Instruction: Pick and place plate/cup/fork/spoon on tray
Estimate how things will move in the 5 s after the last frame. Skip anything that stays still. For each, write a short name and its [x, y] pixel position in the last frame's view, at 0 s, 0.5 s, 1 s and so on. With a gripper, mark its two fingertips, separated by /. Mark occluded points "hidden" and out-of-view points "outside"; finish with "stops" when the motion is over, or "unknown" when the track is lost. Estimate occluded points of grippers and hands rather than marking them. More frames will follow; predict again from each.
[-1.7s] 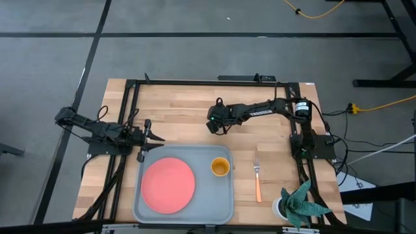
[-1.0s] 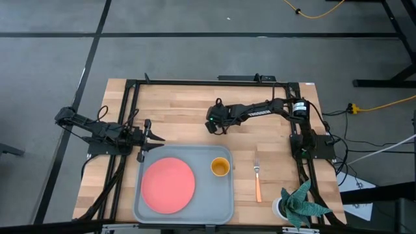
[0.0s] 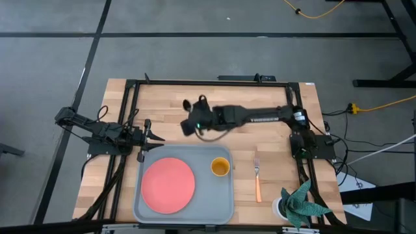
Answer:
black spoon: [193, 119] [196, 174] [197, 190] [199, 192] [199, 193] [198, 193] hidden [198, 193] stops
yellow cup: [220, 166] [220, 166] [220, 166] [220, 166] [220, 166] [220, 166] [220, 166] [220, 166] [220, 166] [219, 163] [218, 158]
robot's right gripper: [193, 118]/[193, 118] [194, 177]/[194, 177] [196, 190]/[196, 190] [201, 190]/[201, 190] [199, 190]/[201, 191] [193, 188]/[195, 188] [199, 183]/[200, 183] [222, 191]/[222, 191] [223, 181]/[223, 181] [222, 171]/[222, 171] [218, 172]/[218, 172]

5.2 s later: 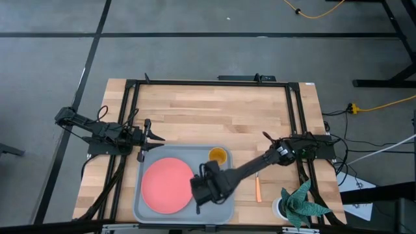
robot's right gripper: [210, 179]/[210, 179] [200, 198]/[200, 198] [197, 187]/[197, 187] [192, 188]/[192, 187] [194, 191]/[194, 191] [228, 189]/[228, 189] [232, 193]/[232, 193] [257, 177]/[257, 177] [259, 171]/[260, 171] [259, 168]/[262, 166] [271, 162]/[274, 161]

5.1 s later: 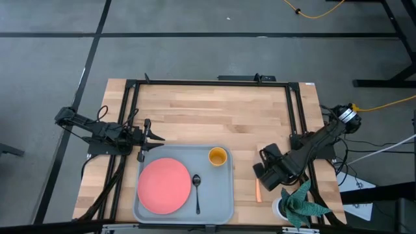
fork with orange handle: [257, 180] [257, 180] [257, 180] hidden hidden hidden hidden [253, 179] [236, 188] [218, 193] [212, 194]
robot's right gripper: [269, 163]/[272, 162] [257, 171]/[261, 170] [257, 174]/[262, 172] [247, 180]/[252, 178] [252, 179]/[257, 178] [255, 181]/[260, 181] [255, 183]/[260, 182] [255, 182]/[256, 182] [238, 188]/[240, 188] [212, 197]/[214, 197] [210, 195]/[212, 195]

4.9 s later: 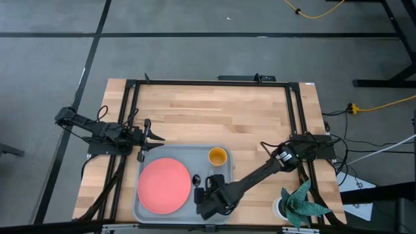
robot's right gripper: [210, 194]/[212, 194] [208, 196]/[214, 196] [209, 196]/[214, 196] [211, 197]/[216, 196] [208, 195]/[214, 194] [213, 190]/[219, 189] [219, 179]/[223, 174] [222, 181]/[225, 176] [222, 187]/[224, 181] [244, 156]/[246, 152] [246, 161]/[244, 157]

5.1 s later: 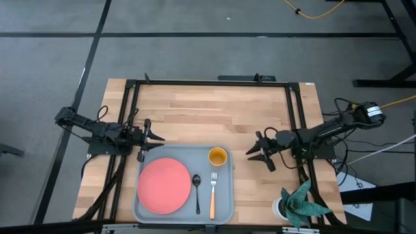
robot's right gripper: [247, 160]/[245, 155] [249, 153]/[247, 148] [252, 148]/[251, 143] [256, 146]/[255, 141] [260, 143]/[259, 137] stops

